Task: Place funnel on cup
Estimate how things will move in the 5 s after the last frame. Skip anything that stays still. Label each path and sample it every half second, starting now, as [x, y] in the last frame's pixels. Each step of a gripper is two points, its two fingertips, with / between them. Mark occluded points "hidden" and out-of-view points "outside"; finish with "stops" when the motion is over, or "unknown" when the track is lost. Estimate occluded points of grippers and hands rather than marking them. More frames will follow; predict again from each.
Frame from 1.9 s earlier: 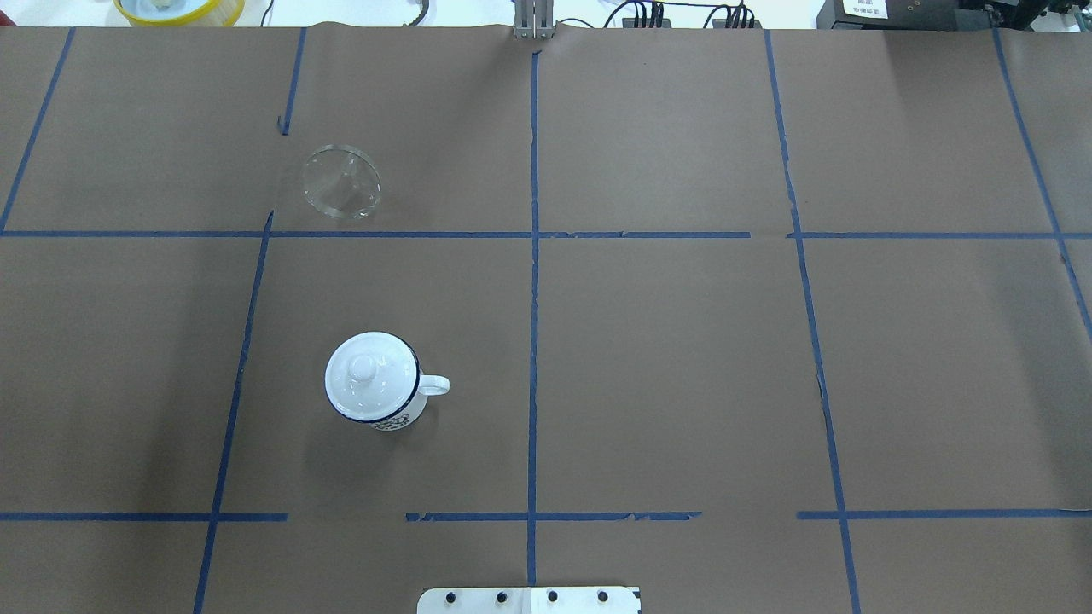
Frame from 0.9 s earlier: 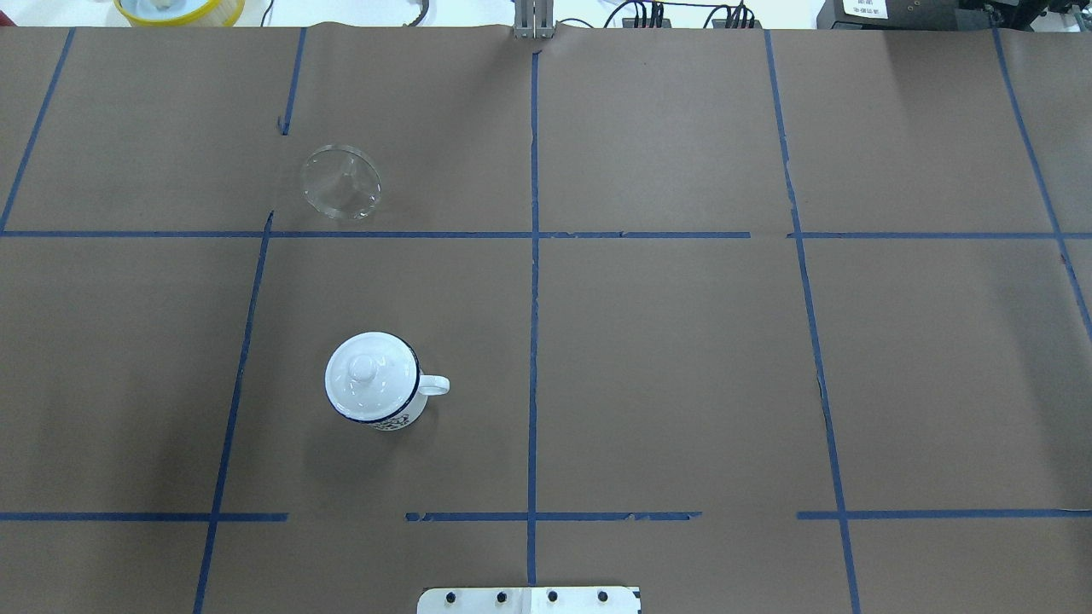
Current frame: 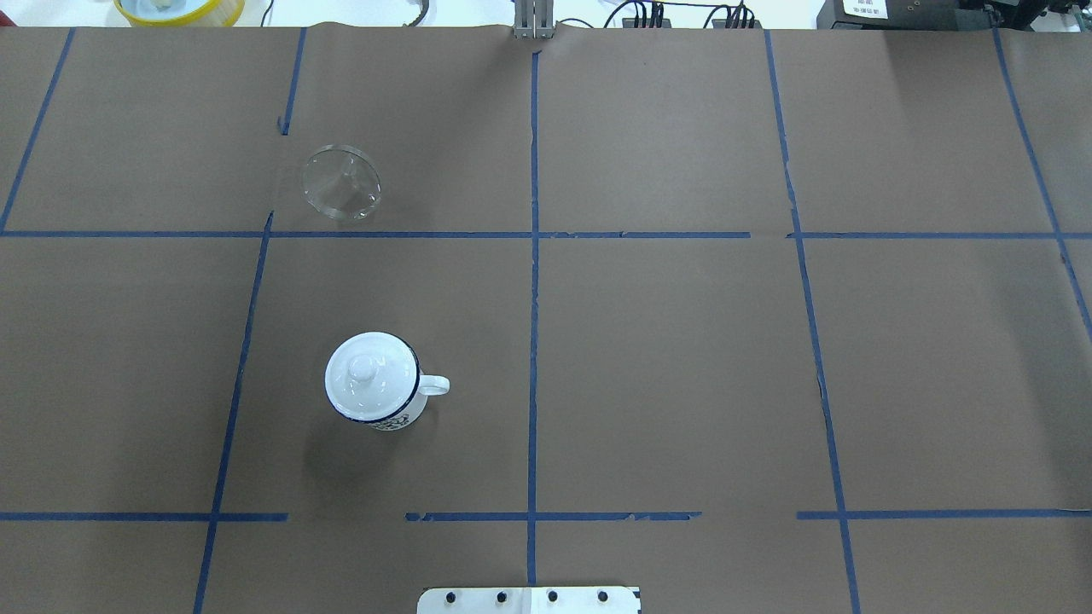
white round lid: [370, 375] [370, 375] [370, 375] [370, 375] [370, 375] [371, 376] [372, 377] [333, 341] [283, 339] [253, 349] [256, 376]
robot's left gripper: outside/[38, 192] [194, 247]/[267, 213] [310, 330]/[377, 291] [321, 357]/[385, 322] [334, 375]/[392, 342] [343, 377]/[388, 351] [353, 372]/[378, 358] [313, 335]/[340, 318] [257, 316]/[285, 299] [234, 348]/[261, 333] [235, 377]/[260, 362]

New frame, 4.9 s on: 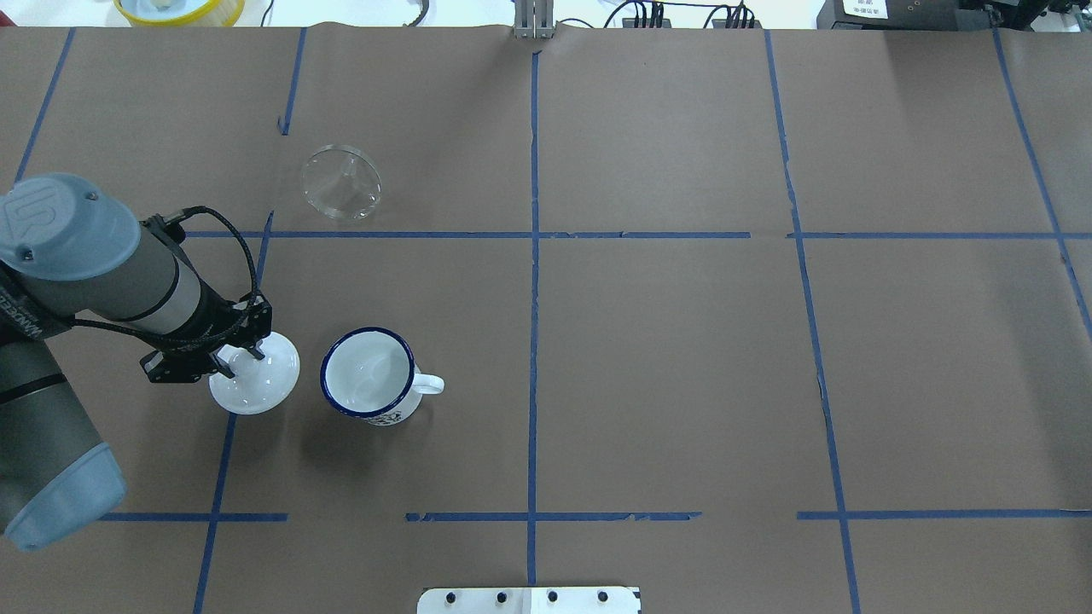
white round lid: [254, 372] [264, 388] [274, 394] stops
robot's left gripper: [234, 371]/[258, 356] [250, 387]/[274, 372] [240, 399]/[274, 377] [257, 354]/[305, 317] [291, 240]/[320, 190] [304, 183]/[312, 124] [321, 181]/[320, 122] [338, 164]/[335, 107] [328, 157]/[324, 103] [328, 154]/[325, 109] [330, 152]/[328, 116]

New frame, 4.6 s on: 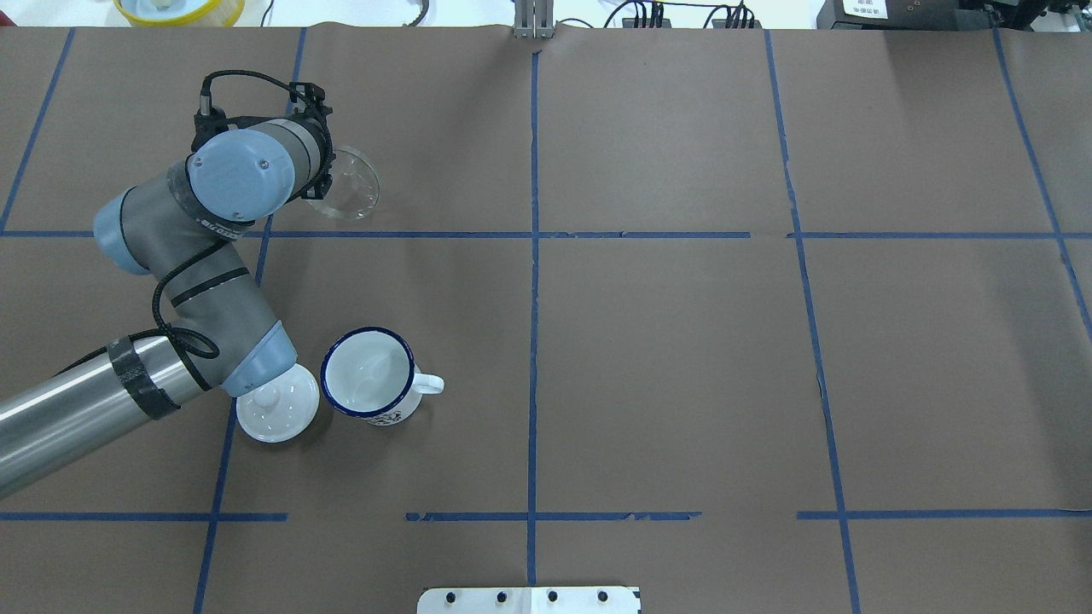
clear glass funnel: [341, 181] [341, 181] [340, 179] [336, 175] [336, 172] [335, 175] [327, 231] [320, 285] [345, 327] [360, 365] [361, 366]
robot's left gripper: [328, 153]/[325, 111] [331, 152]/[328, 117] [331, 149]/[330, 131] [330, 144]/[330, 140] [336, 131]/[336, 128] [335, 143]/[335, 140] [337, 202]/[338, 200] [341, 236]/[343, 234] [364, 284]/[366, 282] [374, 325]/[376, 322] [376, 326]/[378, 324]

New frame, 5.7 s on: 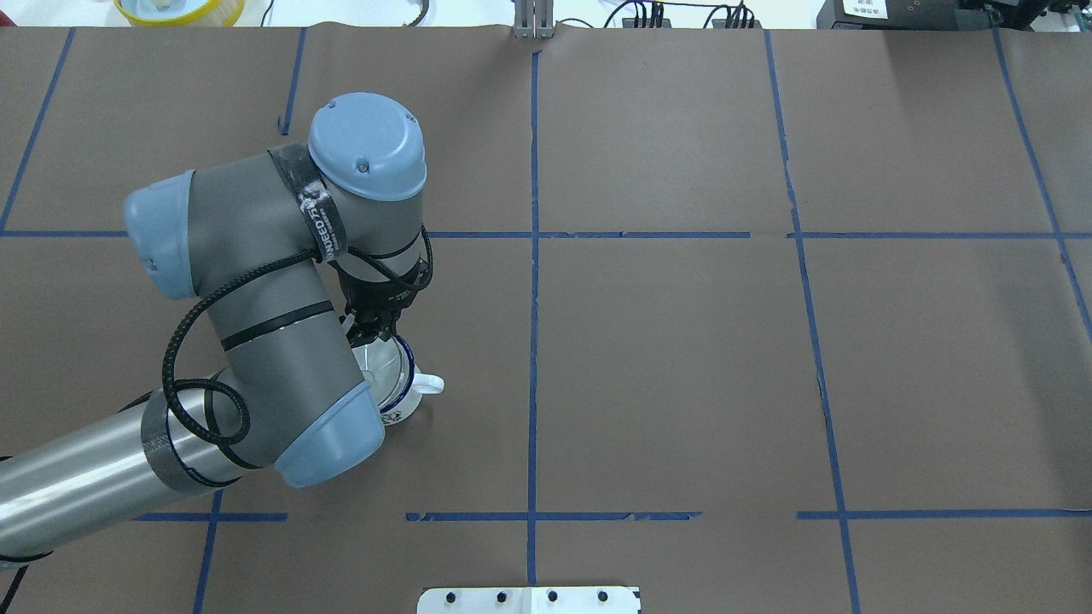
robot's left gripper: [385, 334]/[386, 332] [389, 333]/[391, 331] [389, 333]/[391, 331] [391, 333]/[395, 330] [359, 340]/[411, 300] [243, 250]/[321, 228] [13, 176]/[101, 176] outside outside outside outside

